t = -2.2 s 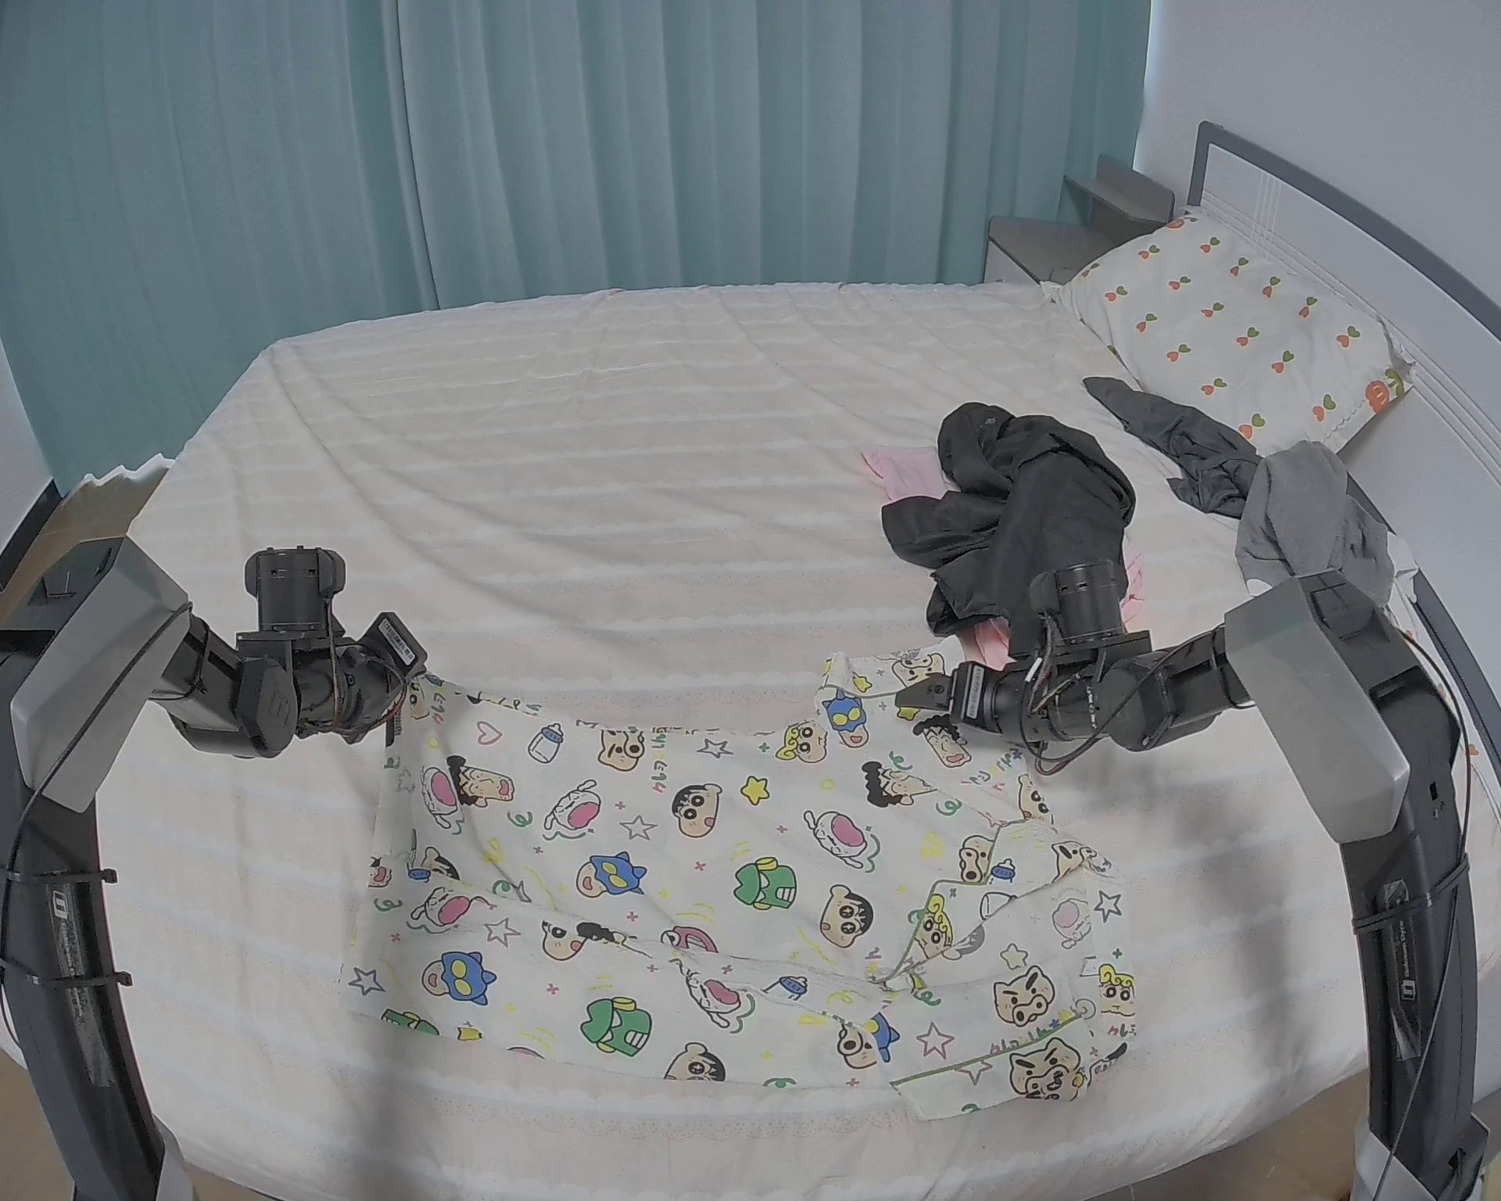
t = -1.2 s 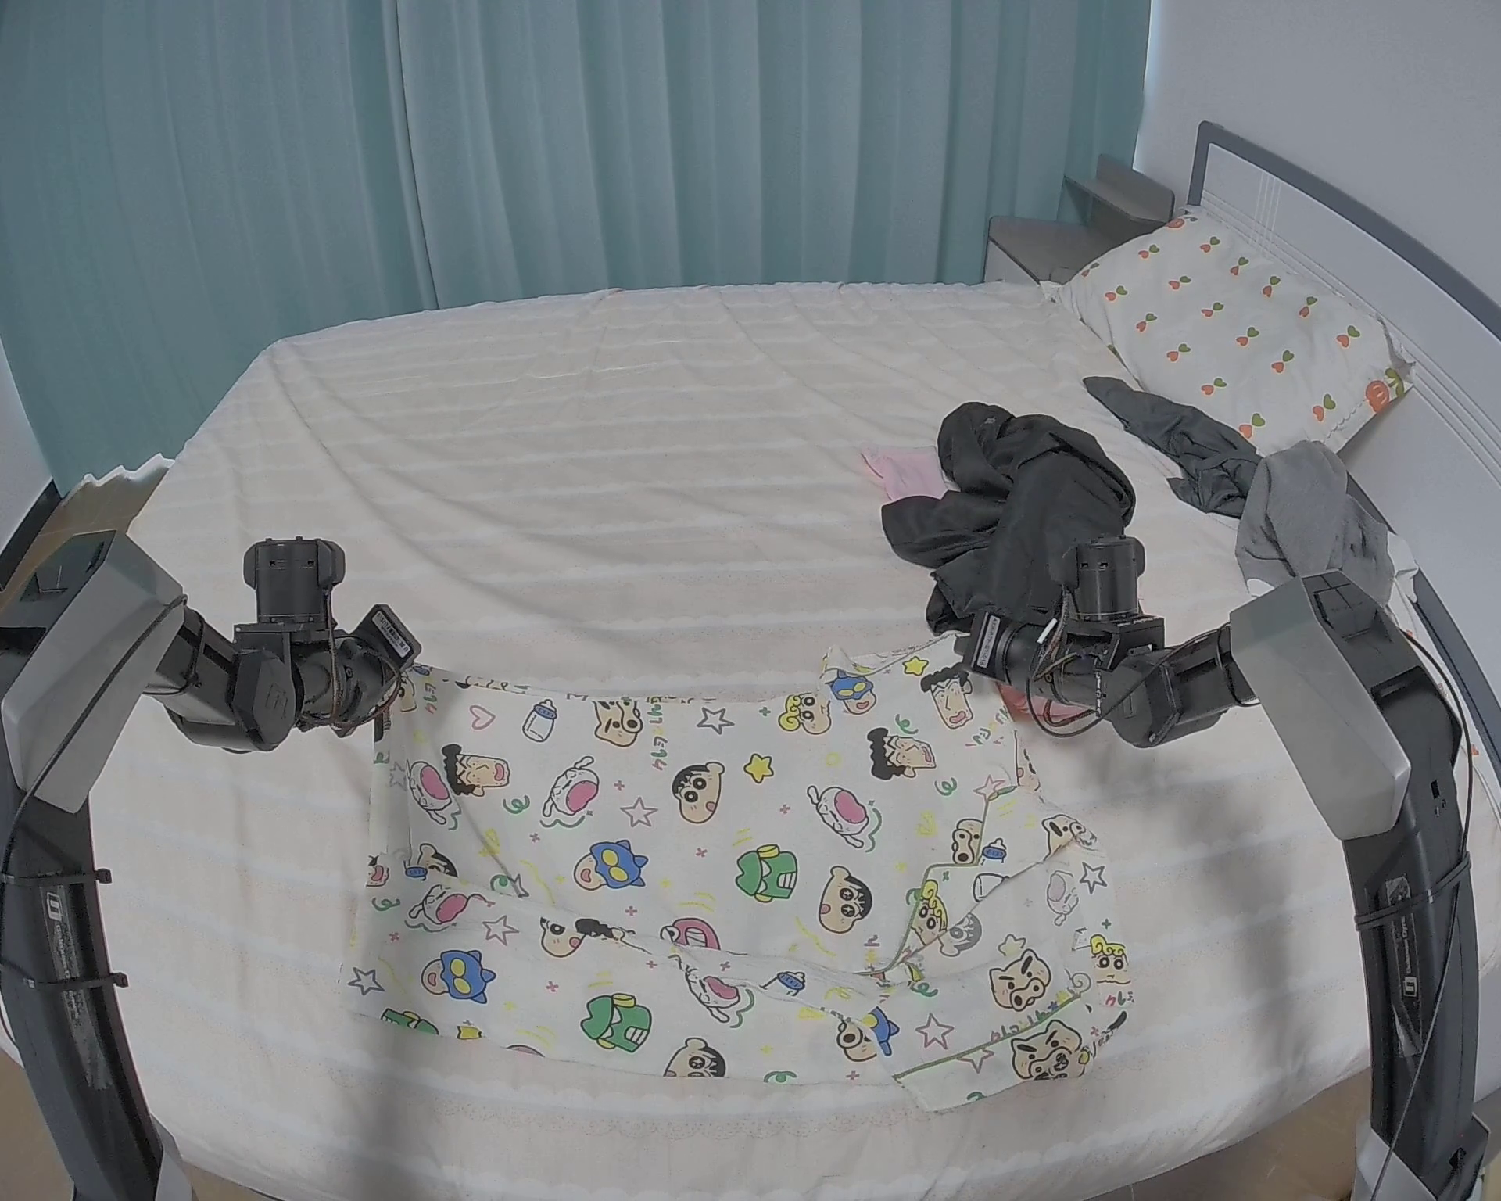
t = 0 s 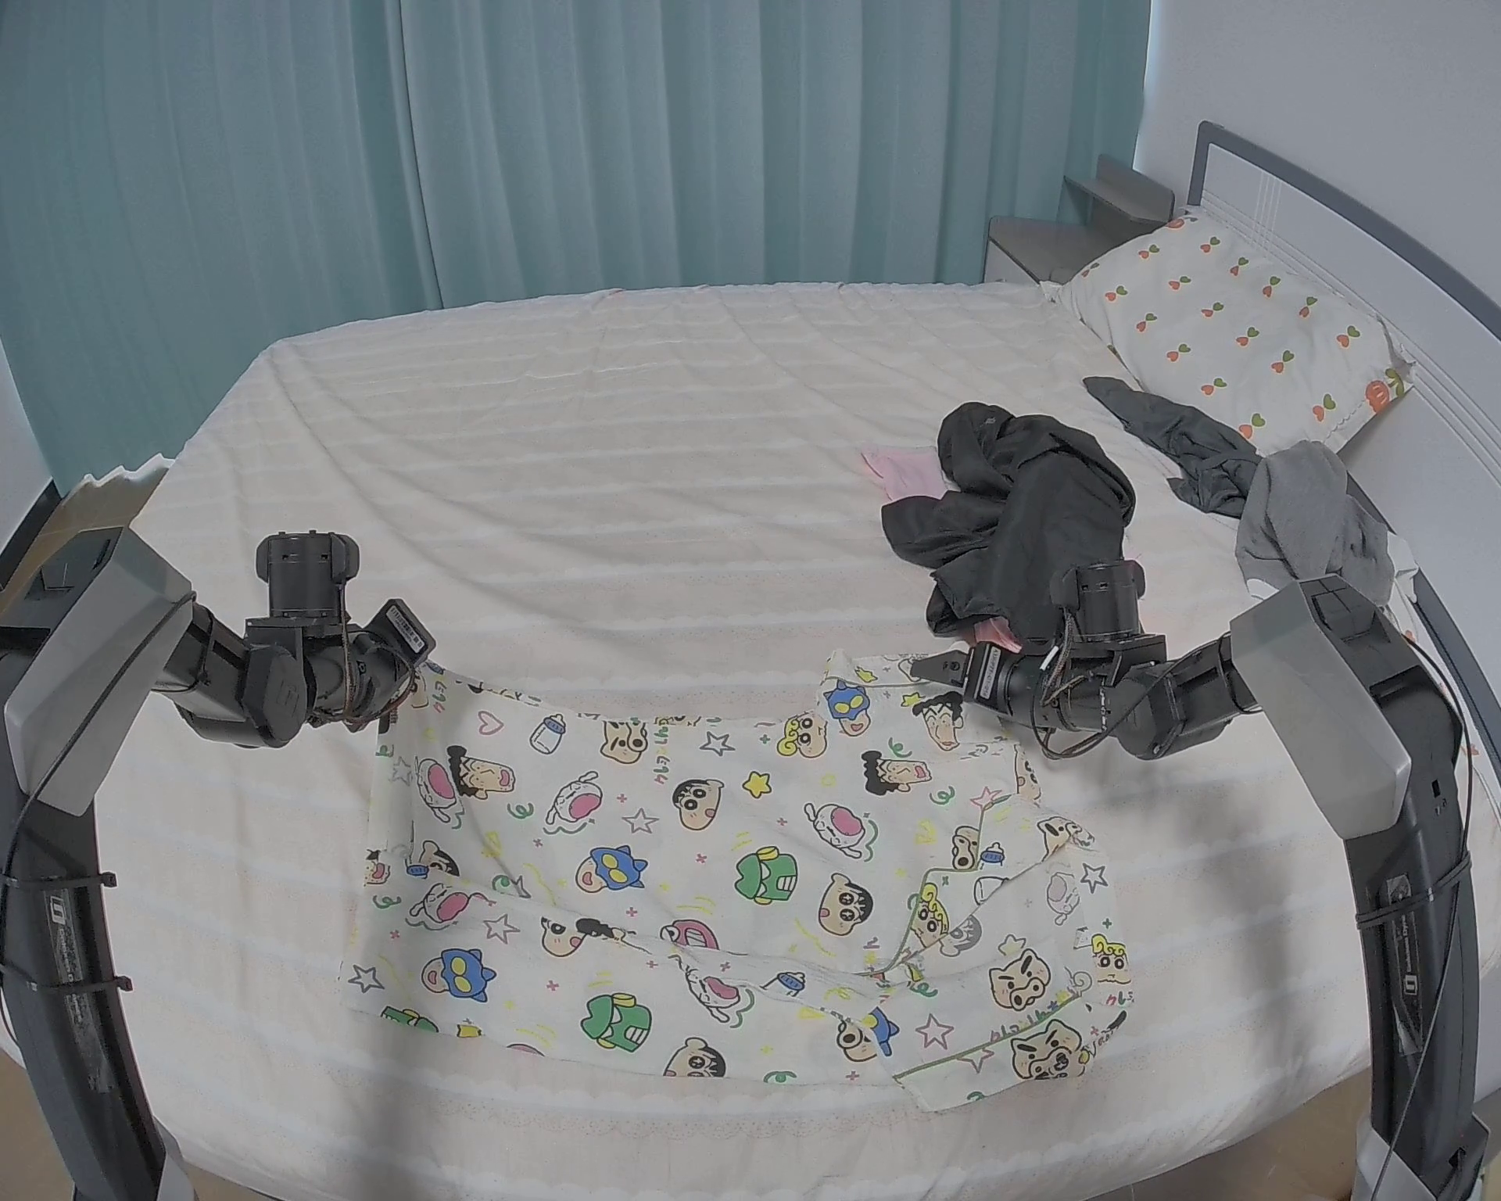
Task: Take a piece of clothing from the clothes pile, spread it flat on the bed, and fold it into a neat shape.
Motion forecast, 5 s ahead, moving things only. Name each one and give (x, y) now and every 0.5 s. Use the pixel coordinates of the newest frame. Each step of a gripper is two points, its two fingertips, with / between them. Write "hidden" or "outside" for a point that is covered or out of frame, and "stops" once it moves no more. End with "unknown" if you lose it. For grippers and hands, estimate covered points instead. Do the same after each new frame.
white cartoon-print pajama shirt: (746, 882) (746, 882) (746, 873) (746, 869) (746, 886) (746, 923) (746, 944) stops
robot's left gripper: (417, 662)/(420, 659) (417, 665)/(420, 662) (417, 660)/(420, 657) (410, 640)/(413, 637) (406, 675)/(409, 672) (404, 748)/(408, 745) (408, 811)/(411, 808) (369, 879)/(446, 822) (348, 888)/(395, 801) (328, 866)/(329, 760) (336, 913)/(337, 815)
robot's right gripper: (917, 670)/(987, 700) (907, 702)/(918, 706) (929, 662)/(932, 663) (936, 661)/(939, 662) (955, 700)/(957, 702) (978, 808)/(981, 809) (977, 902)/(981, 902) (952, 942)/(1032, 942) (1013, 871)/(1090, 889) (1060, 788)/(1136, 815) (1043, 766)/(1129, 794)

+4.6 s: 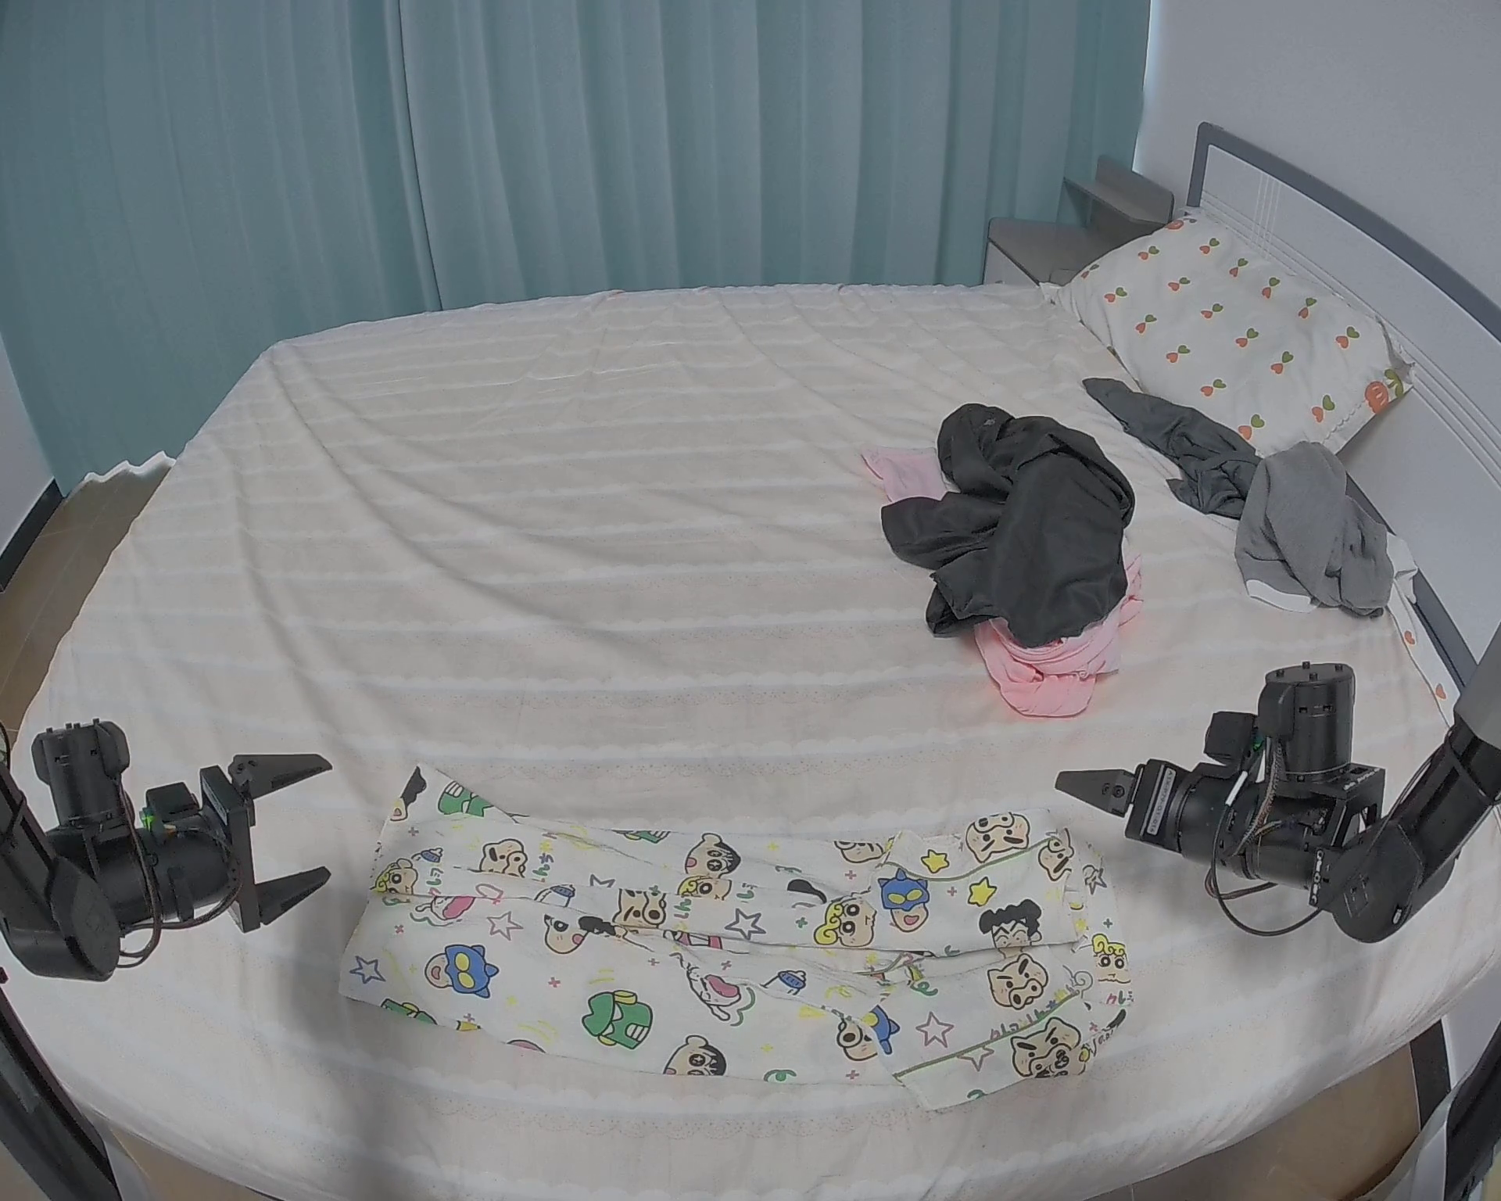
robot's left gripper: (326, 870)/(325, 767) (338, 917)/(339, 819) (340, 921)/(341, 824) stops
robot's right gripper: (1061, 781)/(1138, 810) (1035, 770)/(1121, 795) (991, 776)/(1075, 790) (993, 831)/(1029, 832) (1027, 822)/(1031, 822) (1001, 814)/(1078, 809) (922, 789)/(1017, 773) (870, 880)/(964, 845) (898, 863)/(903, 861) (894, 847)/(899, 845) (854, 863)/(950, 827)

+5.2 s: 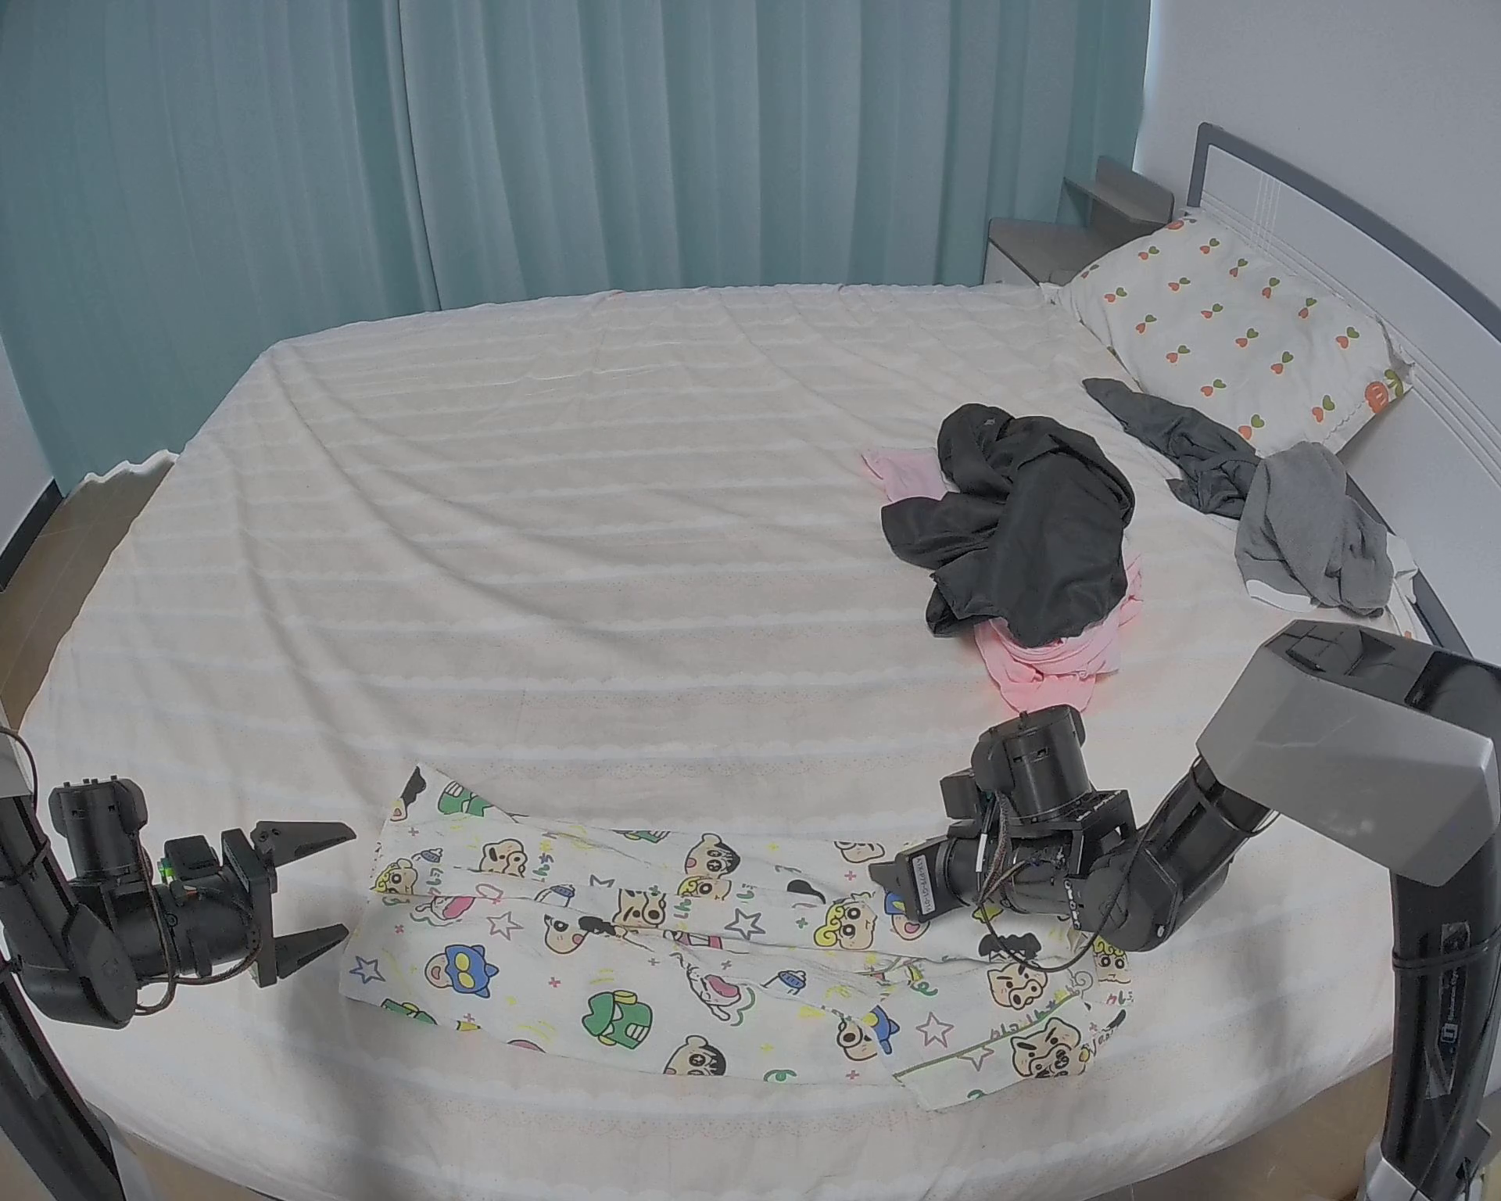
white cartoon-print pajama shirt: (746, 945) (746, 945) (746, 945) (746, 945) (746, 939) (745, 924) (744, 909) (769, 877) (812, 832) (824, 830) (828, 878)
robot's left gripper: (344, 928)/(349, 834) (345, 929)/(350, 835) (345, 929)/(350, 836) (345, 931)/(350, 837) (345, 932)/(350, 839) (333, 906)/(348, 814) (341, 862)/(391, 798) (352, 866)/(421, 814) (345, 816)/(410, 761) (380, 807)/(447, 753) (410, 798)/(480, 747)
robot's right gripper: (875, 866)/(925, 847) (885, 854)/(890, 852) (858, 850)/(897, 835) (879, 839)/(978, 839) (933, 863)/(1022, 882) (1072, 787)/(1147, 824) (1280, 798)/(1305, 848) (1300, 811)/(1324, 858) (1298, 818)/(1322, 864) (1291, 840)/(1317, 880) (1292, 848)/(1316, 885)

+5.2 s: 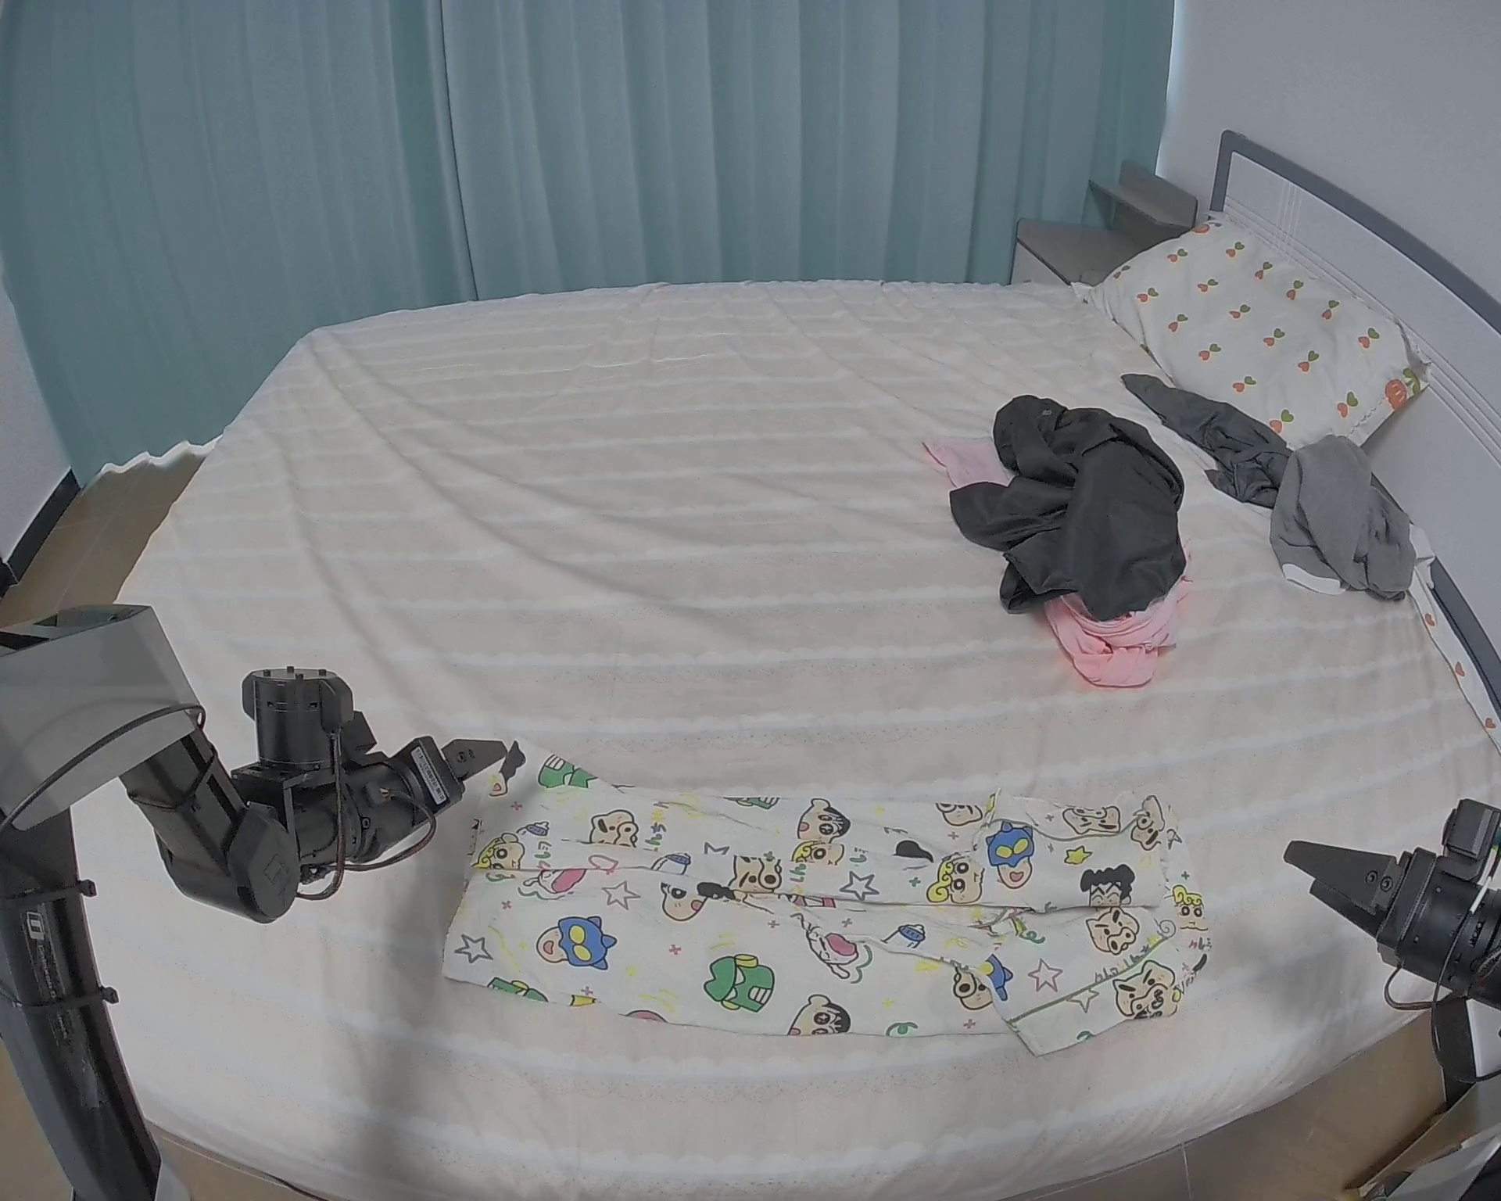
robot's left gripper: (430, 803)/(502, 754) (467, 815)/(547, 774) (501, 818)/(546, 796) (509, 805)/(512, 803) (495, 760)/(499, 758) (504, 703)/(508, 701) (509, 657)/(512, 654) (502, 727)/(506, 726) (493, 810)/(496, 809) (437, 820)/(512, 791) (446, 778)/(526, 718)
robot's right gripper: (1291, 849)/(1315, 885) (1287, 858)/(1312, 893) (1285, 863)/(1311, 896) (1286, 862)/(1311, 895) (1286, 862)/(1311, 894) (1286, 862)/(1312, 894) (1286, 862)/(1311, 895) (1286, 863)/(1311, 895) (1283, 868)/(1308, 901) (1282, 870)/(1307, 903) (1278, 880)/(1305, 911)

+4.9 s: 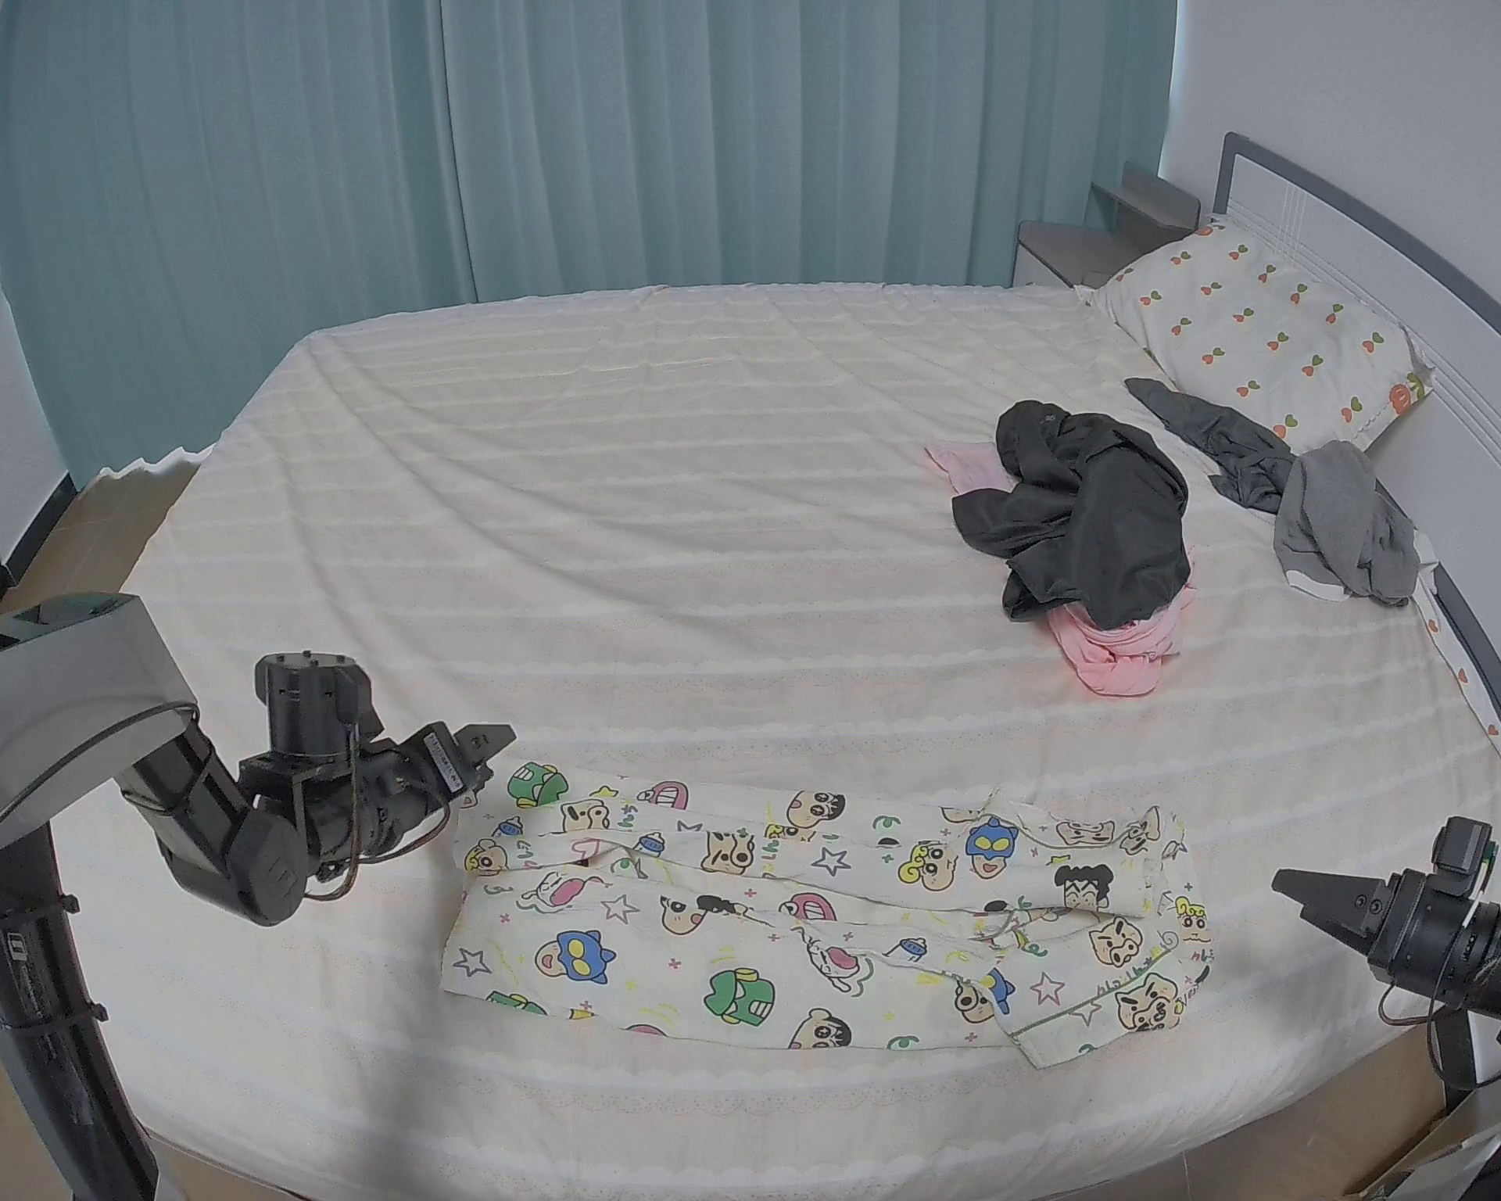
robot's left gripper: (431, 788)/(510, 736) (533, 801)/(603, 712) (548, 856)/(616, 763) (527, 894)/(596, 803) (490, 882)/(552, 790) (502, 848)/(510, 835) (497, 788)/(499, 784) (490, 801)/(493, 797) (451, 869)/(523, 792) (458, 850)/(553, 827) (471, 870)/(563, 856)

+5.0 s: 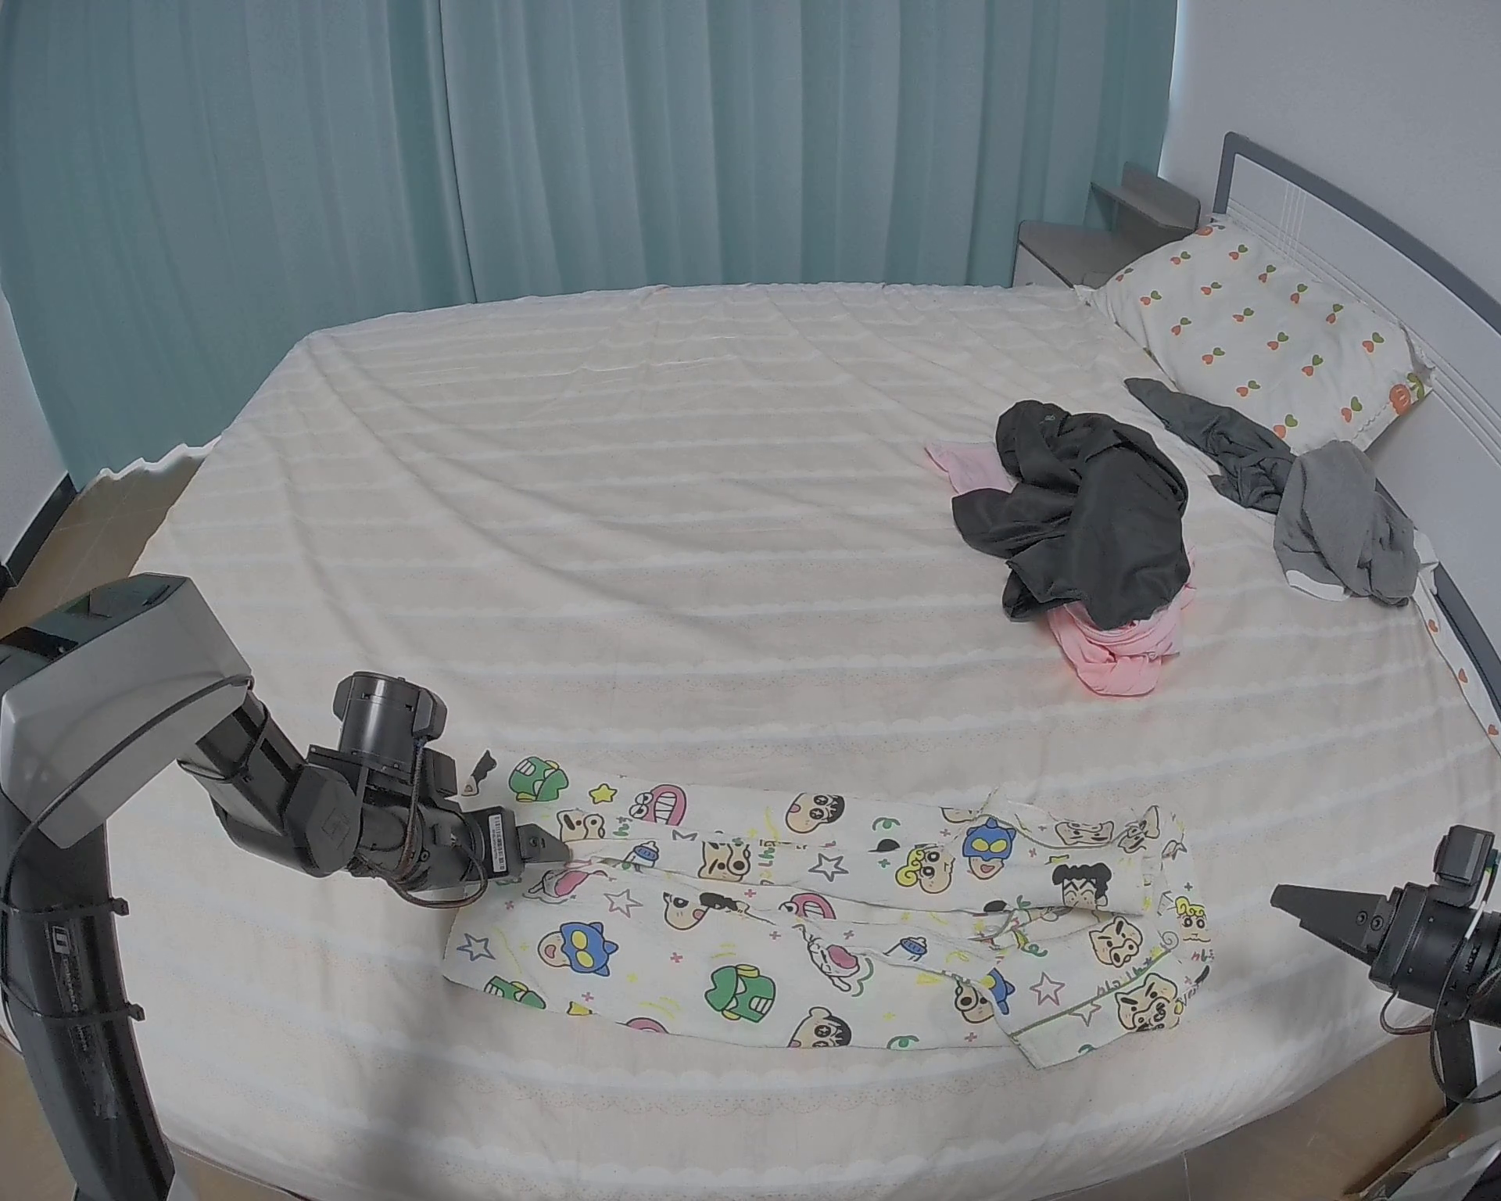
white cartoon-print pajama shirt: (828, 910) (828, 910) (818, 914) (735, 912) (634, 909) (602, 909) (657, 915) (726, 923) (738, 927) stops
robot's left gripper: (471, 870)/(563, 856) (507, 881)/(559, 873) (502, 887)/(507, 887) (425, 868)/(429, 866) (281, 830)/(284, 828) (249, 798)/(252, 796) (469, 780)/(476, 779) (772, 797)/(779, 795) (762, 817)/(892, 774) (627, 801)/(768, 743) (472, 900)/(579, 834)
robot's right gripper: (1278, 893)/(1305, 918) (1277, 894)/(1304, 918) (1277, 894)/(1304, 919) (1279, 894)/(1305, 918) (1279, 893)/(1305, 918) (1279, 893)/(1306, 917) (1280, 893)/(1306, 917) (1279, 893)/(1306, 916) (1278, 894)/(1306, 917) (1277, 898)/(1305, 921) (1204, 856)/(1237, 870)

